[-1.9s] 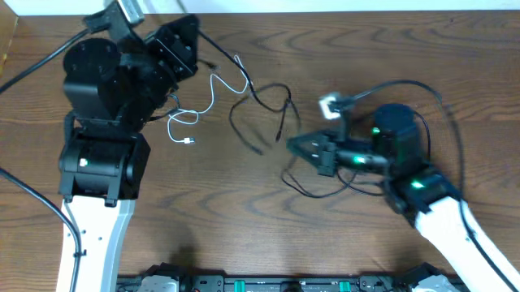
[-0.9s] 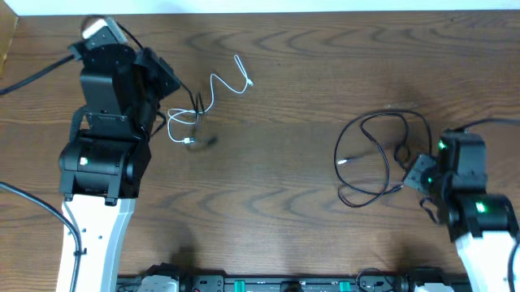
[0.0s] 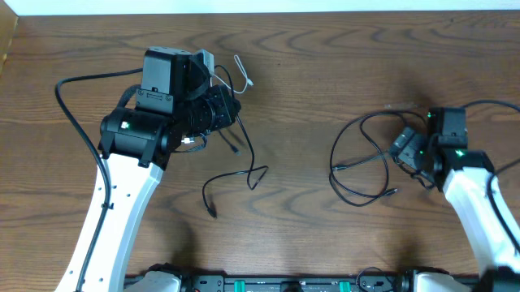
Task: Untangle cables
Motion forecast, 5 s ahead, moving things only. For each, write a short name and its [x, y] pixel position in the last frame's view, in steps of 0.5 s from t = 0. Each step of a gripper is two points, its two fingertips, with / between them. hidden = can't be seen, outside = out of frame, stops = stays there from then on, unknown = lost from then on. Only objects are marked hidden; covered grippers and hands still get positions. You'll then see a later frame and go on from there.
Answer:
long black cable: [375, 157] [367, 161] [390, 109] [435, 75] [464, 76] [465, 77] [459, 76] [454, 75] hidden hidden hidden
robot's right gripper: [398, 144]/[432, 167] [383, 156]/[398, 165] [407, 99]/[407, 99] outside outside [494, 57]/outside [488, 63]/outside [499, 59]/[499, 59] outside outside outside

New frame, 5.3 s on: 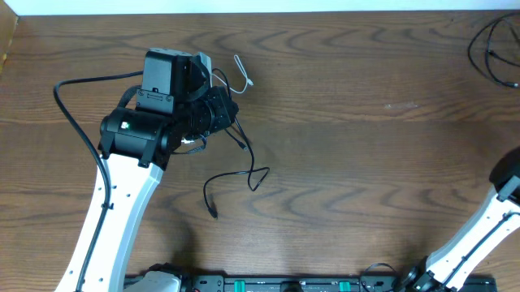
short black cable: [236, 152] [235, 152] [233, 152] [233, 152] [247, 139] [314, 78] [320, 112] [297, 171] [283, 170] [273, 170] [271, 169]
long black cable: [499, 50] [498, 49] [497, 49] [501, 37] [500, 39] [500, 39] [500, 39] [500, 39] [500, 39] hidden hidden
robot's left gripper: [235, 108]/[236, 107] [232, 107]/[234, 106] [230, 107]/[232, 106] [230, 107]/[232, 106] [230, 107]/[232, 106] [301, 49]/[302, 49] [313, 111]/[316, 111] [295, 124]/[330, 124] [262, 114]/[301, 127] [155, 111]/[210, 115] [102, 164]/[161, 167]
robot's right gripper: outside outside [514, 86]/[514, 86] outside outside outside outside outside outside [362, 21]/[404, 29] [353, 61]/[404, 60]

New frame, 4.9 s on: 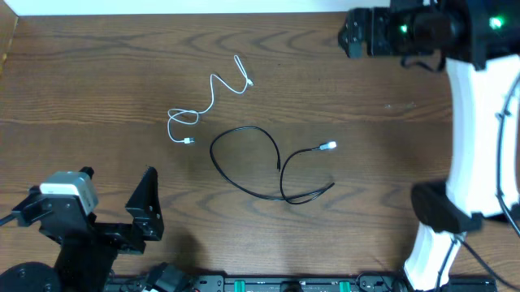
short black cable: [271, 169] [271, 169] [271, 169] [271, 168] [267, 164] [260, 161] [274, 157] [359, 138] [444, 120] [510, 109] [503, 127]
robot's left gripper: [98, 165]/[157, 168] [133, 148]/[188, 151] [148, 138]/[200, 142] stops
robot's right gripper: [345, 44]/[394, 43] [336, 150]/[381, 165] [285, 191]/[323, 209] [270, 181]/[304, 199] [272, 163]/[305, 179] [270, 159]/[303, 166] [303, 169]/[303, 169] [431, 156]/[431, 156] outside outside outside

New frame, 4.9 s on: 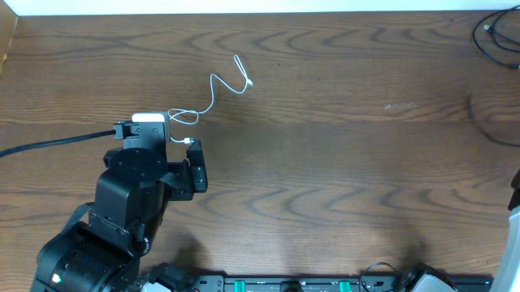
short black cable: [502, 127] [508, 127] [513, 128] hidden hidden hidden [513, 167] stops
robot's left gripper: [148, 142]/[200, 143] [148, 142]/[200, 143] [150, 141]/[202, 142] [162, 132]/[212, 133] [167, 130]/[216, 133] [166, 134]/[214, 137] [165, 135]/[214, 137] [170, 133]/[219, 136] [171, 137]/[215, 121] [174, 140]/[205, 113] [178, 137]/[204, 111]

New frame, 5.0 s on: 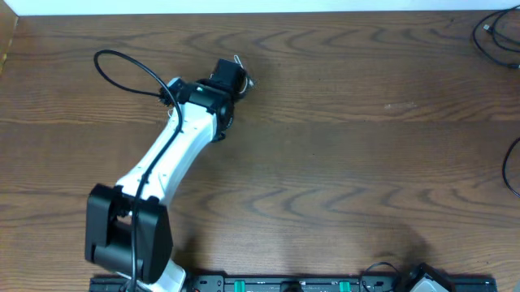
white cable: [208, 102] [208, 102] [207, 100] [207, 96] [206, 95] [206, 95] [206, 95] [205, 95] [227, 90] [304, 71] [398, 83]
robot's left gripper: [178, 137]/[204, 111] [184, 131]/[200, 109] [191, 125]/[196, 119] [196, 117]/[197, 116] [207, 108]/[225, 100] [204, 99]/[226, 89] [205, 96]/[223, 89] [208, 93]/[209, 93] [223, 86]/[225, 85] [302, 51]/[303, 51] [401, 64]/[403, 64]

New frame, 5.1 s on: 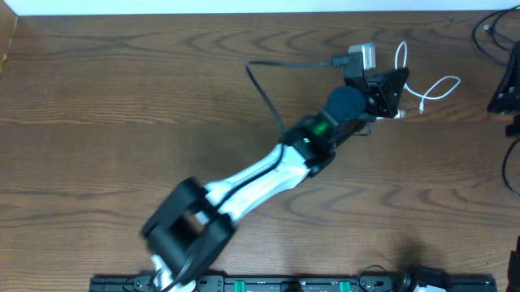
white cable: [415, 88] [415, 83] [440, 104] [414, 106] stops
robot's left gripper: [404, 70]/[405, 70] [443, 62]/[444, 62] [454, 86]/[455, 86] [411, 95]/[440, 89] [384, 112]/[418, 121] [264, 62]/[307, 68] [92, 77]/[144, 59] [34, 131]/[94, 101] [20, 217]/[79, 183] [34, 247]/[92, 214] [40, 260]/[99, 228]
robot's right gripper: [518, 44]/outside outside [516, 46]/outside [515, 47]/outside [514, 47]/outside [513, 48]/outside [513, 48]/outside outside outside [516, 230]/outside outside

